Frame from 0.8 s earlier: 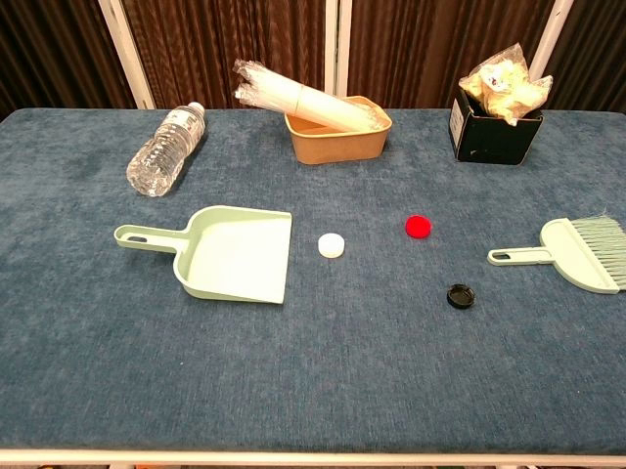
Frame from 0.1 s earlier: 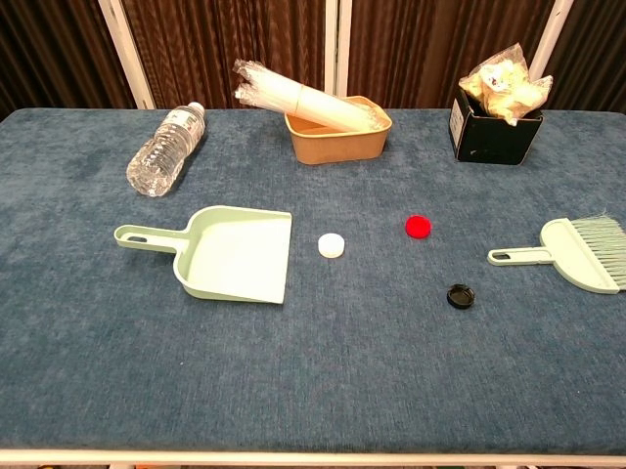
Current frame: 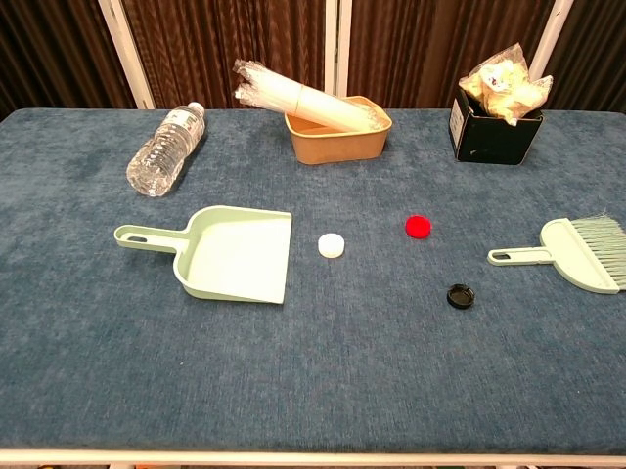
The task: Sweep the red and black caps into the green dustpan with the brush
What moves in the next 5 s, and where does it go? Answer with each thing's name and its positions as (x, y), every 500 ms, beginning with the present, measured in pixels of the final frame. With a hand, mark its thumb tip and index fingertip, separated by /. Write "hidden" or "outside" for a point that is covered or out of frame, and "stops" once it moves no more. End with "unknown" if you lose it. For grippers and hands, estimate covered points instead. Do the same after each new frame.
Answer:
green hand brush: (577, 254) (577, 254) (577, 254) (577, 255) (581, 245) (592, 167) (601, 120) (604, 130) (605, 142) (598, 150) (552, 175)
left robot hand: outside outside outside outside outside (0, 196)/(34, 132) (67, 216)/(93, 166) (133, 243)/(146, 210) (153, 254)/(159, 229) (153, 249)/(156, 226) (157, 244)/(156, 221)
right robot hand: outside (565, 250)/(530, 213) (548, 268)/(519, 240) (534, 269)/(510, 246) (534, 253)/(512, 231) (550, 166)/(529, 141) (562, 115)/(542, 87) (566, 124)/(547, 97) (568, 135)/(549, 108) (563, 143)/(544, 116) (517, 164)/(497, 139)

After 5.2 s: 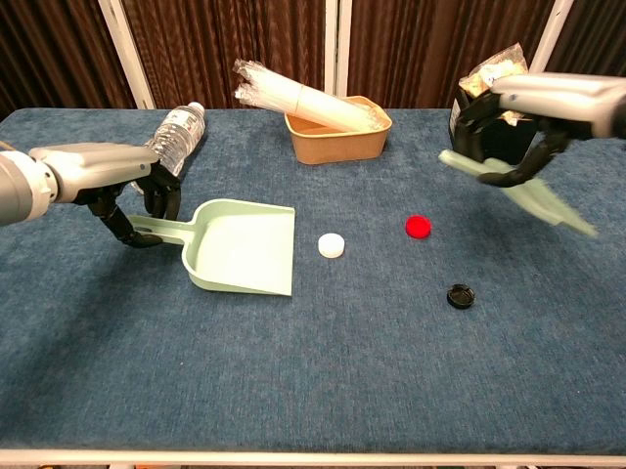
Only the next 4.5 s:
green dustpan: (231, 245) (242, 246) (250, 251) (261, 255) (272, 259) (288, 258) (305, 258) (304, 256) (295, 261) (295, 261)
green hand brush: (519, 191) (430, 225) (341, 245) (383, 224) (445, 248) (422, 252) (349, 235) (308, 215) (437, 194) (503, 249)
white bottle cap: (332, 245) (332, 245) (331, 245) (322, 242) (334, 238) (347, 234) (341, 236) (302, 232) stops
red bottle cap: (418, 227) (415, 230) hidden (343, 254) (347, 255) (354, 256) (348, 258) (303, 251) (296, 252) (296, 252)
black bottle cap: (461, 296) (461, 296) (461, 296) (461, 296) (461, 296) (433, 295) (362, 292) (317, 289) (300, 289) (300, 289)
left robot hand: (159, 240)/(158, 218) (171, 240)/(171, 219) (181, 244)/(181, 222) (190, 244)/(191, 223) (201, 246)/(202, 225) (216, 245)/(216, 224) (235, 243)/(234, 221) (235, 240)/(234, 218) (213, 213)/(223, 192) (98, 150)/(108, 126)
right robot hand: (481, 178)/(461, 154) (394, 214)/(374, 191) (303, 234)/(284, 212) (349, 201)/(332, 172) (415, 221)/(403, 192) (393, 222)/(386, 192) (321, 198)/(316, 174) (284, 172)/(281, 143) (410, 167)/(400, 139) (484, 218)/(457, 185)

